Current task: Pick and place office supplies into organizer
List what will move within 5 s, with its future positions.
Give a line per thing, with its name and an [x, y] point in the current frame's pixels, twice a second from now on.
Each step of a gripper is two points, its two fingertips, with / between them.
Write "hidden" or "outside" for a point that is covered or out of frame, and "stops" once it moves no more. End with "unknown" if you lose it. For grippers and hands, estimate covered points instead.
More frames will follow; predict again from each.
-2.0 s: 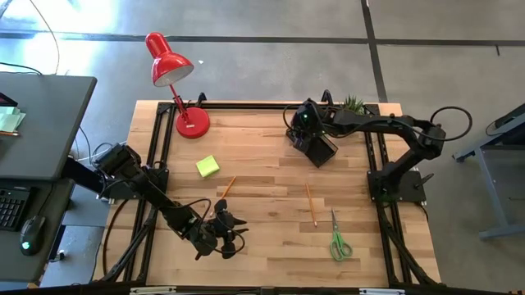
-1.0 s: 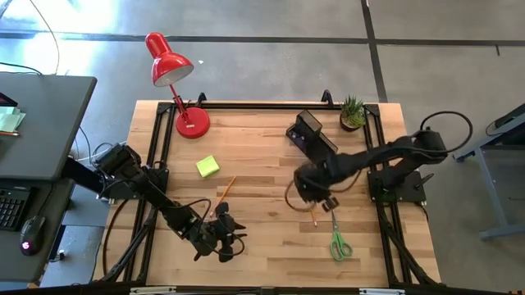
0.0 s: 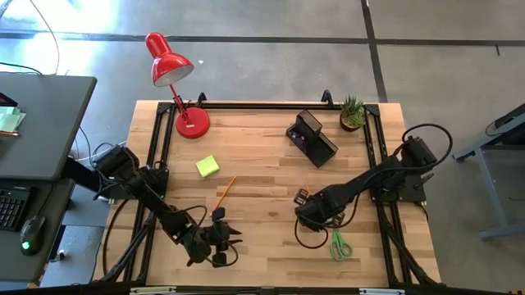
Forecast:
orange pencil: [312, 205] [312, 205] [311, 205] [310, 205] hidden [290, 194] [281, 183] [271, 174] [261, 164] stops
robot's right gripper: [315, 212]/[310, 209] [315, 213]/[312, 211] [311, 216]/[307, 213] [313, 218]/[309, 215] [304, 218]/[302, 216] [298, 214]/[297, 213] [280, 192]/[277, 188] [277, 186]/[275, 183] [259, 181]/[258, 178] [253, 161]/[252, 157] [257, 170]/[256, 167]

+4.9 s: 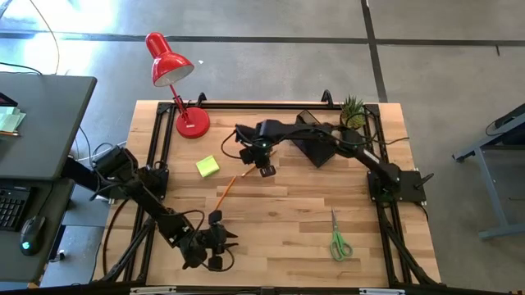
orange pencil: [259, 163] [258, 163] [257, 162] [257, 162] [256, 160] [254, 158] [249, 149] [242, 126] [240, 117] stops
robot's left gripper: [238, 238]/[238, 243] [238, 237]/[238, 243] [238, 237]/[238, 243] [238, 238]/[238, 243] [237, 238]/[238, 244] [237, 238]/[238, 244] [237, 238]/[237, 244] [234, 241]/[235, 246] [232, 234]/[233, 240] [219, 208]/[221, 212] [211, 203]/[214, 207]
robot's right gripper: [258, 167]/[256, 164] [255, 172]/[254, 168] [254, 167]/[252, 164] [260, 160]/[259, 157] [261, 163]/[260, 159] [261, 163]/[261, 162] [259, 148]/[259, 148] [282, 122]/[282, 122] [296, 172]/[296, 172] [292, 197]/[292, 197] [294, 200]/[294, 200]

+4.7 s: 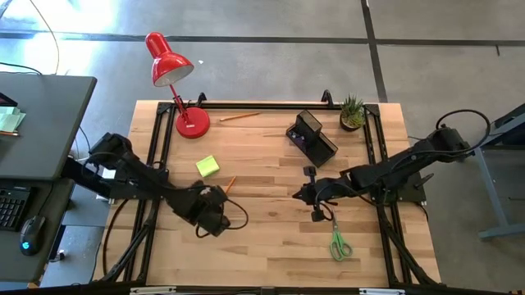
orange pencil: [223, 196] [223, 196] [223, 196] [224, 196] [223, 196] [228, 199] [232, 201] [251, 188] [262, 183] [268, 181] [269, 183]
robot's left gripper: [218, 202]/[220, 206] [211, 206]/[214, 210] [211, 208]/[214, 211] [211, 208]/[214, 211] [208, 206]/[211, 210] [208, 208]/[209, 209] [216, 209]/[216, 209] [230, 197]/[230, 197] [240, 180]/[240, 181] [248, 190]/[248, 190] [250, 192]/[250, 192]
robot's right gripper: [292, 196]/[292, 196] [295, 200]/[295, 200] [294, 200]/[294, 200] [294, 200]/[294, 200] [294, 200]/[294, 200] [294, 200]/[294, 200] [293, 200]/[293, 200] [286, 195]/[285, 193] [286, 197]/[287, 189] [276, 194]/[275, 189] [272, 195]/[272, 193]

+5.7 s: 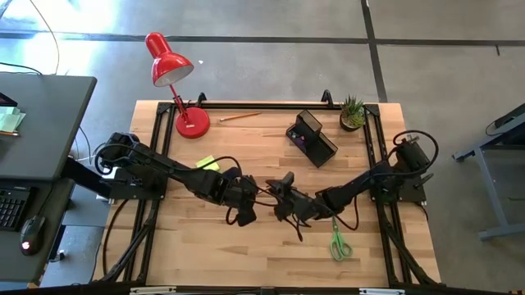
orange pencil: [269, 188] [270, 190] [271, 186] [277, 153] [312, 129] [309, 113] [303, 105] [301, 112] [297, 116] stops
robot's left gripper: [252, 196]/[252, 197] [251, 196]/[251, 197] [252, 187]/[254, 195] [247, 180]/[251, 189] [251, 172]/[254, 179] [275, 155]/[277, 160] [279, 137]/[280, 139] [275, 143]/[275, 143] [274, 145]/[274, 145] [271, 139]/[271, 139] [269, 128]/[269, 129]
robot's right gripper: [266, 186]/[266, 181] [268, 192]/[268, 191] [269, 183]/[269, 182] [276, 155]/[276, 155] [306, 129]/[306, 128] [309, 111]/[310, 110] [302, 103]/[302, 102] [296, 109]/[297, 107] [298, 109]/[298, 109] [293, 113]/[294, 111] [291, 108]/[293, 102]

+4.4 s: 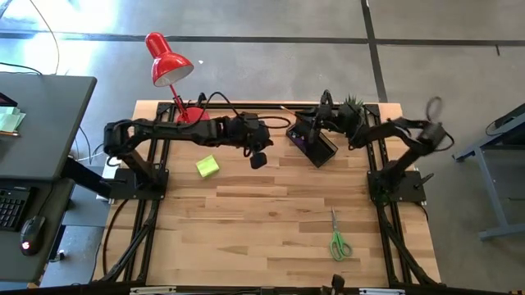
orange pencil: [297, 116] [299, 119] [300, 121] [301, 121] [302, 121] [309, 116] [312, 117] [312, 117] [311, 117] stops
black desk organizer: [312, 139] [312, 139] [312, 139] [312, 139] [312, 139] [319, 130] stops
robot's left gripper: [272, 143]/[272, 144] [271, 129]/[271, 130] [268, 131]/[268, 131] [268, 132]/[268, 132] [268, 133]/[268, 133] [267, 133]/[268, 134] [267, 136]/[267, 136] [267, 134]/[267, 134] [266, 133]/[266, 134] [261, 131]/[261, 131] [252, 130]/[252, 131]
robot's right gripper: [294, 114]/[295, 113] [294, 107]/[297, 101] [286, 112]/[289, 106] [285, 112]/[288, 106] [286, 113]/[286, 111] [283, 108]/[283, 107] [297, 89]/[297, 88] [305, 98]/[305, 98] [300, 104]/[301, 103] [300, 110]/[301, 107] [303, 112]/[305, 107]

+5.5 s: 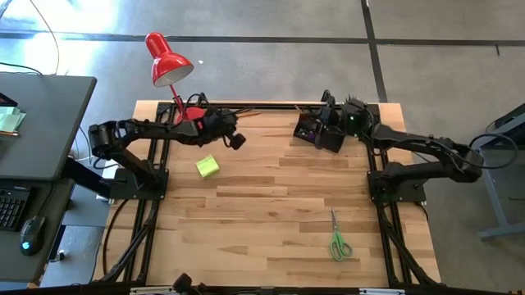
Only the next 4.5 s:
orange pencil: [240, 117] [240, 117] [240, 117] [238, 116] [236, 115] [235, 114] [235, 113] [235, 113] [240, 119] [247, 125]
robot's left gripper: [235, 122]/[235, 122] [228, 120]/[228, 120] [229, 115]/[230, 116] [228, 114]/[232, 117] [233, 118]/[234, 118] [230, 110]/[232, 111] [229, 109]/[232, 111] [233, 114]/[236, 116] [231, 122]/[233, 124] [237, 129]/[237, 129]
robot's right gripper: [300, 121]/[302, 115] [297, 126]/[299, 120] [297, 127]/[298, 121] [297, 129]/[298, 123] [297, 128]/[298, 124] [297, 128]/[298, 124] [298, 133]/[299, 129] [297, 140]/[297, 136] stops

